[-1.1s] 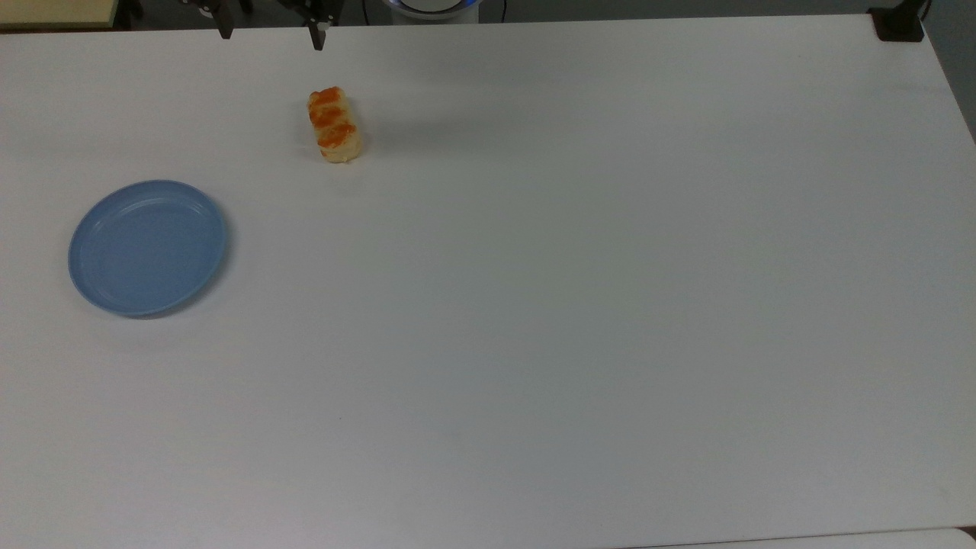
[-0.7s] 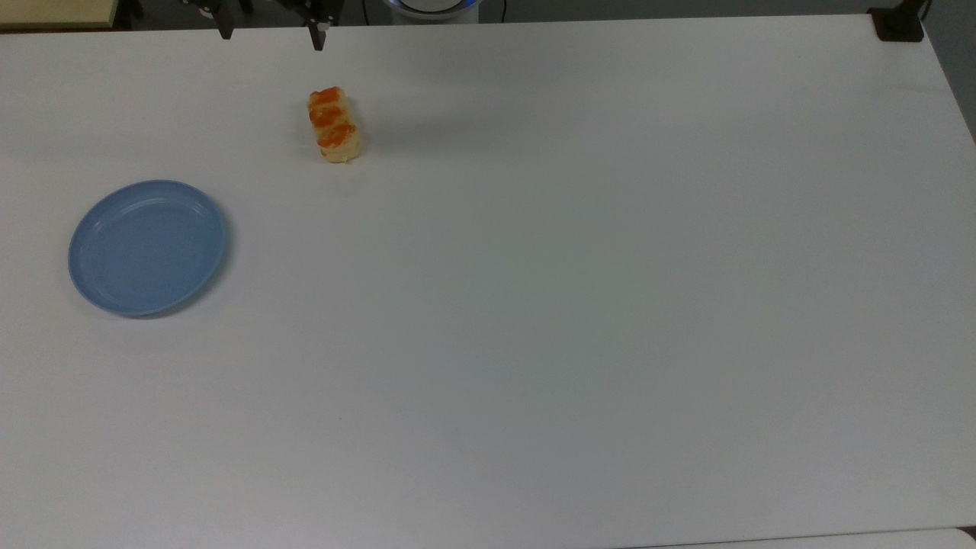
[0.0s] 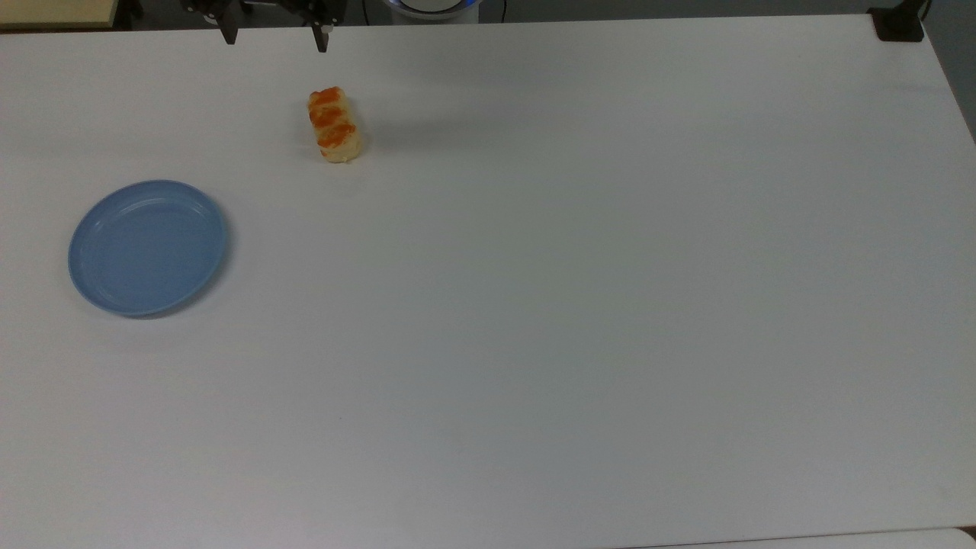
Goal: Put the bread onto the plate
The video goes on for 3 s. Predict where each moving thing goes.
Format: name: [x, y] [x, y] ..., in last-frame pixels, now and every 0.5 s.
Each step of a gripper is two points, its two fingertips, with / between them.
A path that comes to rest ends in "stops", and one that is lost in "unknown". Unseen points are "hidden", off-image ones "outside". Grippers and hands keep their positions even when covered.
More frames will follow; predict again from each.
toasted bread: [334, 125] [334, 125] [334, 125] [334, 126] [319, 129] [202, 143] [149, 217]
robot gripper: [230, 43]/[323, 52] [269, 86]/[349, 80] [302, 117]/[372, 105] [312, 130]/[361, 119] [305, 129]/[328, 126] [185, 143]/[210, 141] [129, 216]/[164, 220]

